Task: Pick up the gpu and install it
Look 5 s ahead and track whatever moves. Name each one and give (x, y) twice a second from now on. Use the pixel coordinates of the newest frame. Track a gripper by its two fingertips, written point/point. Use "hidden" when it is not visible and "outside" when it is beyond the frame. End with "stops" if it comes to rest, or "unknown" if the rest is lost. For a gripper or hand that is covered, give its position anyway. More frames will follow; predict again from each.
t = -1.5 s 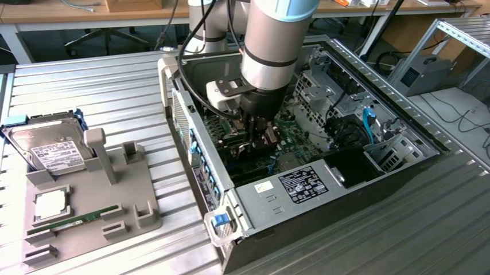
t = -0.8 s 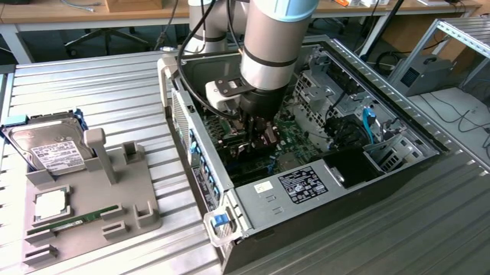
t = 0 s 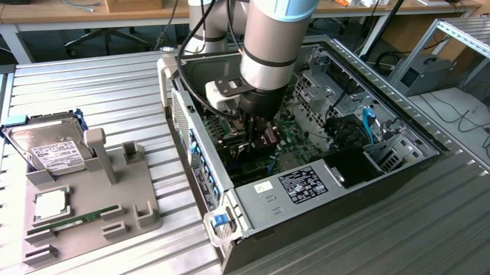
gripper: (247, 141)/(250, 147) (247, 141)/(250, 147) (247, 141)/(250, 148) (247, 142)/(250, 148) (247, 142)/(250, 148) (247, 142)/(250, 148) (246, 140)/(251, 149) (246, 140)/(251, 149) (247, 137)/(252, 146) (248, 134)/(253, 143) (249, 128)/(254, 137)

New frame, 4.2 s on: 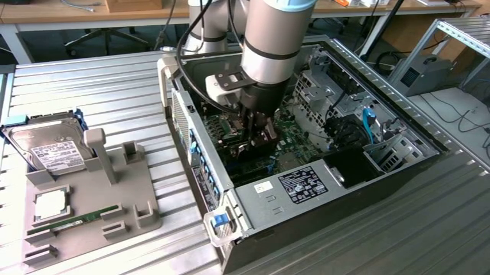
gripper: (247, 136)/(252, 145) (248, 131)/(253, 140) (249, 125)/(255, 135) (250, 123)/(255, 133) (250, 123)/(255, 133) (250, 123)/(255, 133) (251, 125)/(254, 131) (252, 128)/(252, 128) (252, 128)/(252, 128) (252, 130)/(252, 131) (250, 135)/(251, 135)

